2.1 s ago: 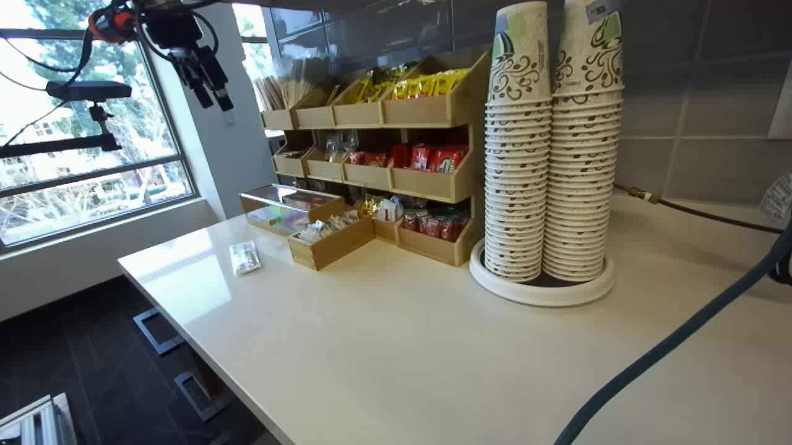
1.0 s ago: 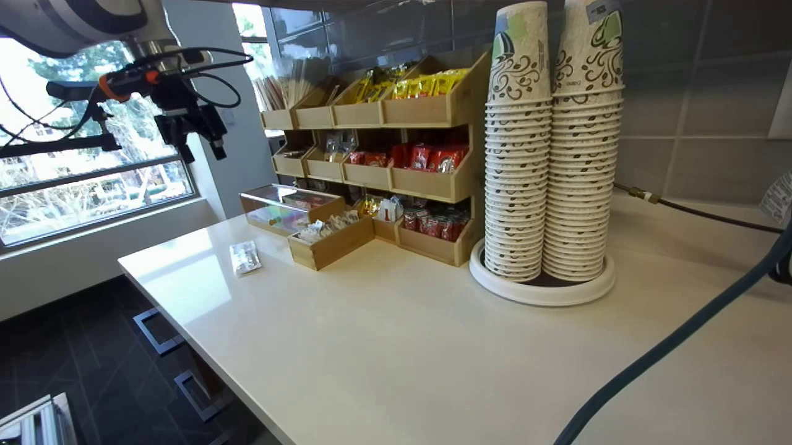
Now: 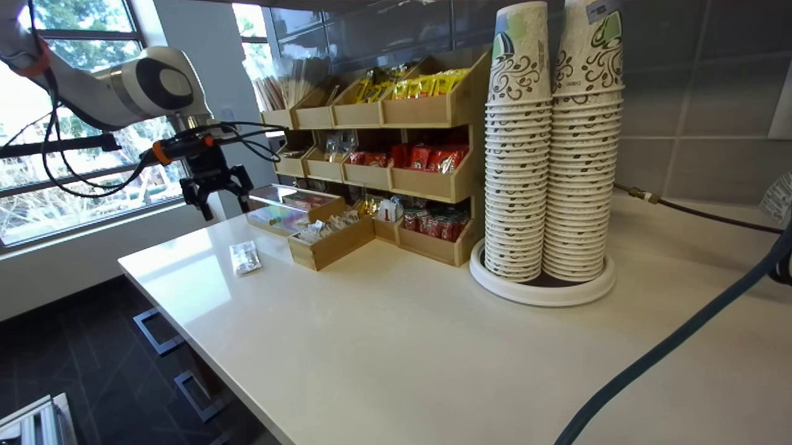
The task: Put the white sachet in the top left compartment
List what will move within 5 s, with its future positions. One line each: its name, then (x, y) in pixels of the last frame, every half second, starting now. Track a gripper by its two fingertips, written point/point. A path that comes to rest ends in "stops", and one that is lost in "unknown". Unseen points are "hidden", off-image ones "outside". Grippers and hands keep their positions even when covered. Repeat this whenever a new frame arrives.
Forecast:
white sachet: (245, 257) (245, 257) (245, 257) (247, 257) (249, 257) (250, 256) (246, 241) (236, 210) (233, 199) (237, 177) (237, 141)
gripper: (246, 212)/(213, 220) (255, 233)/(220, 240) (263, 239)/(227, 245) (265, 242)/(237, 248) (258, 249)/(248, 250) (254, 248)/(253, 248) (250, 230)/(249, 231) (235, 195)/(233, 195) (231, 177)/(229, 177) (233, 160)/(231, 160) (233, 119)/(232, 119)

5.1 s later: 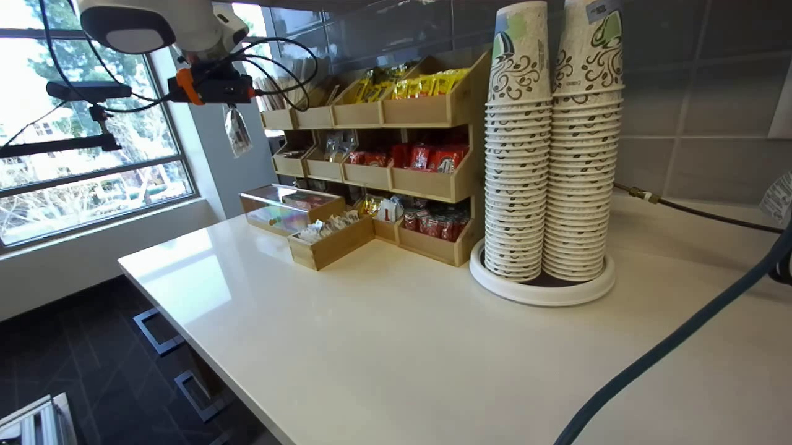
white sachet: (236, 131) (239, 122) (243, 100) (254, 82) (269, 86) (278, 89) (281, 89) (282, 89) (286, 90) (296, 95) (303, 99)
gripper: (234, 107)/(232, 107) (237, 92)/(236, 92) (237, 68)/(235, 68) (252, 44)/(251, 43) (265, 42)/(263, 42) (270, 42)/(269, 42) (275, 46)/(274, 46) (275, 48)/(274, 48) (273, 53)/(272, 53) (282, 72)/(280, 72) (293, 77)/(283, 76)

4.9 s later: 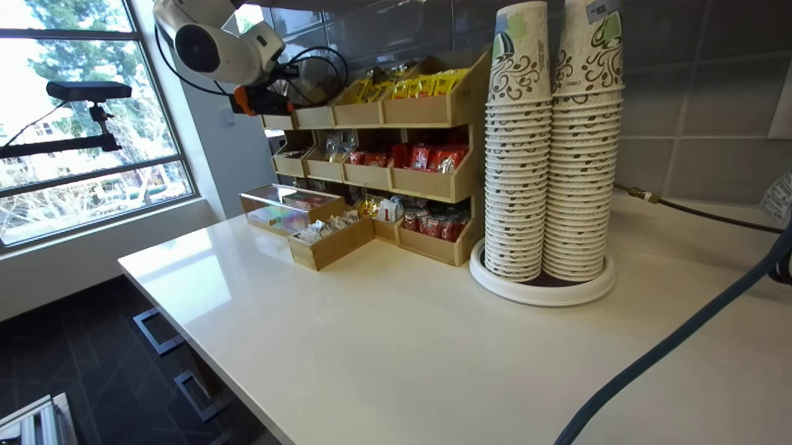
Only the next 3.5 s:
gripper: (291, 77)/(286, 77) (299, 77)/(277, 77) (303, 78)/(273, 79) (299, 81)/(269, 85) (289, 98)/(258, 102) (285, 95)/(253, 103) (277, 99)/(240, 108) (252, 71)/(207, 78)

